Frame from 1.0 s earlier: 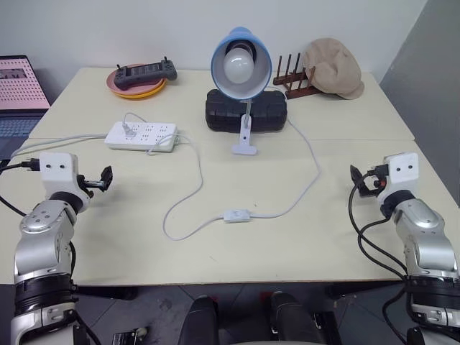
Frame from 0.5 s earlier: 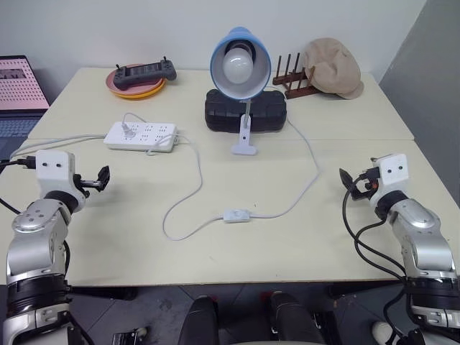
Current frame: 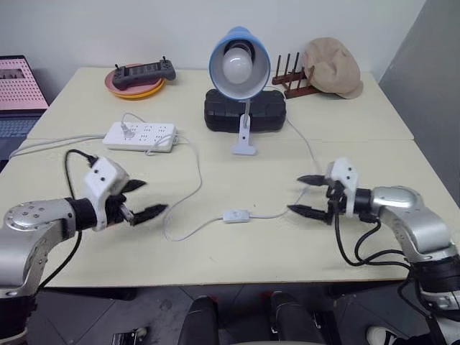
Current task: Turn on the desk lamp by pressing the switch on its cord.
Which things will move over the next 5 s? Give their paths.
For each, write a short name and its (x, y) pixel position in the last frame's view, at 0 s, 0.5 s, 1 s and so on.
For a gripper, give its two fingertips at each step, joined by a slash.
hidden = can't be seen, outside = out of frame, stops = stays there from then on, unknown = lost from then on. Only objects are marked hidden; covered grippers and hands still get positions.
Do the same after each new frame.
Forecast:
white inline cord switch: (236, 216) (235, 216) (233, 215) (235, 195) (241, 172) (241, 177) stops
left gripper: (168, 206)/(147, 183) (183, 237)/(170, 208) (183, 239)/(170, 210) (204, 223)/(194, 206) (237, 193)/(231, 195) (247, 175)/(241, 180) (248, 172)/(242, 178) (246, 173)/(241, 179) stops
right gripper: (287, 206)/(296, 179) (242, 229)/(245, 200) (241, 224)/(243, 206) (243, 203)/(246, 191) (247, 182)/(253, 171) (247, 187)/(253, 174) stops

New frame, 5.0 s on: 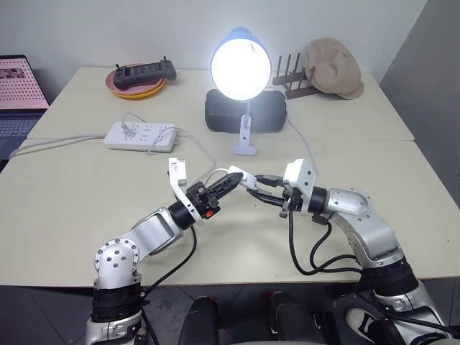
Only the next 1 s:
white inline cord switch: (242, 178) (241, 169) (251, 183)
left gripper: (243, 173)/(239, 180) (233, 196)/(226, 198) (211, 208)/(195, 178)
right gripper: (246, 190)/(253, 176) (246, 181)/(253, 170) (256, 191)/(261, 180)

